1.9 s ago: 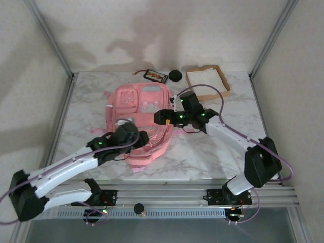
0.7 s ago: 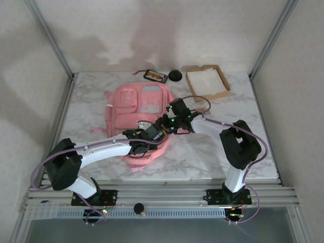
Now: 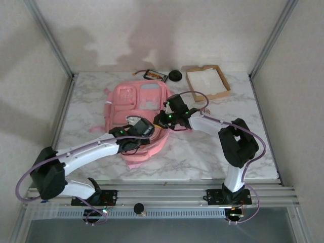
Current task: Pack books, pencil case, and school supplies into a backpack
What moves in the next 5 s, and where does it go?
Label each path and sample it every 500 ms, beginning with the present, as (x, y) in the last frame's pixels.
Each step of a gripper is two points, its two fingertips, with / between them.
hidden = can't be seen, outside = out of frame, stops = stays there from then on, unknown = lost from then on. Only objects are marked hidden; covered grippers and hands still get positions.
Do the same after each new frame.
pink backpack: (139, 119) (138, 116) (141, 113) stops
robot's left gripper: (145, 135)/(145, 135) (133, 130)/(133, 130) (130, 132)/(130, 132) (132, 133)/(132, 133) (128, 131)/(137, 128) (133, 121)/(146, 120) (137, 116)/(150, 118) (139, 116)/(153, 121) (144, 114)/(158, 122) (141, 117)/(154, 127) (143, 112)/(150, 118)
robot's right gripper: (154, 121)/(154, 122) (151, 115)/(151, 115) (160, 112)/(161, 112) (164, 101)/(170, 103) (182, 91)/(195, 94) (185, 103)/(199, 106) (187, 114)/(202, 117) (187, 122)/(202, 126) (188, 119)/(203, 123) (191, 122)/(207, 125) (193, 122)/(207, 125)

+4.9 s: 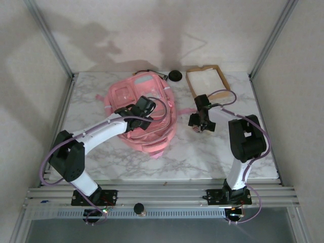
pink backpack: (142, 111) (142, 111) (143, 111) (145, 111) (146, 112) (147, 112) stops
flag-patterned pencil case: (197, 120) (198, 119) (198, 117) (182, 117) (166, 117) (165, 117) (164, 114) (163, 112) (163, 112) (164, 113) hidden
robot's left gripper: (143, 112)/(150, 118) (147, 116)/(150, 118) (151, 115)/(151, 115) (157, 110)/(157, 110) (158, 111)/(158, 111) (161, 111)/(161, 111) (162, 111)/(162, 111) (160, 107)/(161, 107) (163, 107)/(164, 107) (164, 107)/(165, 107) (162, 108)/(168, 106)
robot's right gripper: (193, 123)/(208, 126) (195, 123)/(204, 125) (194, 120)/(203, 122) (167, 124)/(176, 123) (159, 121)/(172, 120) (164, 126)/(170, 128) (162, 122)/(165, 124) (155, 114)/(159, 120) (159, 116)/(166, 121) (165, 116)/(168, 117) (161, 116)/(165, 119)

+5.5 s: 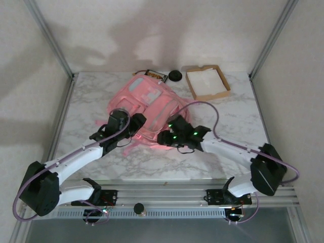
pink backpack: (149, 110) (149, 110) (149, 110) (149, 110) (148, 110) (138, 112) (132, 112) (132, 112) (132, 111) (131, 109) (129, 108)
robot's left gripper: (142, 123)/(148, 117) (140, 123)/(144, 117) (140, 126)/(144, 119) (148, 129)/(151, 124) (149, 124)/(149, 124) (121, 120)/(121, 120) (101, 118)/(106, 110) (130, 132)/(131, 125) (130, 125)/(130, 125) (125, 120)/(125, 120) (96, 114)/(106, 100)
robot's right gripper: (159, 137)/(166, 138) (148, 135)/(155, 135) (153, 135)/(156, 135) (155, 134)/(155, 134) (165, 129)/(165, 129) (162, 120)/(162, 120) (154, 121)/(154, 121) (153, 123)/(153, 123) (155, 122)/(155, 122) (154, 113)/(154, 113) (192, 96)/(210, 97)

